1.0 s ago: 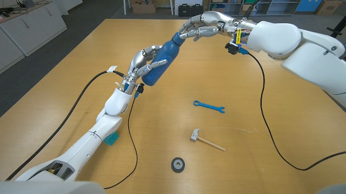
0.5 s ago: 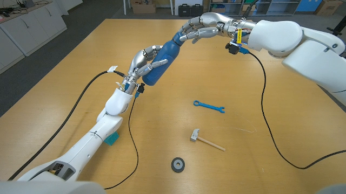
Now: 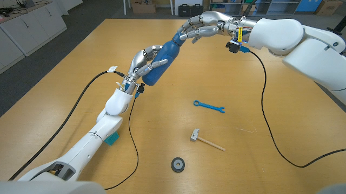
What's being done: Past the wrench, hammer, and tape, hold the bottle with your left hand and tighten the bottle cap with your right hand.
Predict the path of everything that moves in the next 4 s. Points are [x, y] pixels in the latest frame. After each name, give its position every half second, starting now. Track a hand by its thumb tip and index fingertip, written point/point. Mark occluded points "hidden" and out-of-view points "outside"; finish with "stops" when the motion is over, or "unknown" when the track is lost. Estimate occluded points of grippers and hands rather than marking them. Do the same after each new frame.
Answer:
blue bottle: [162, 60] [162, 60] [161, 61] [163, 64] stops
right robot hand: [180, 38]/[178, 32] [181, 41]/[180, 32] [180, 42]/[181, 33] [179, 44]/[180, 35] [179, 46]/[180, 38] [181, 45]/[184, 39] [182, 37]/[188, 40] [185, 30]/[191, 40] [191, 29]/[195, 37]

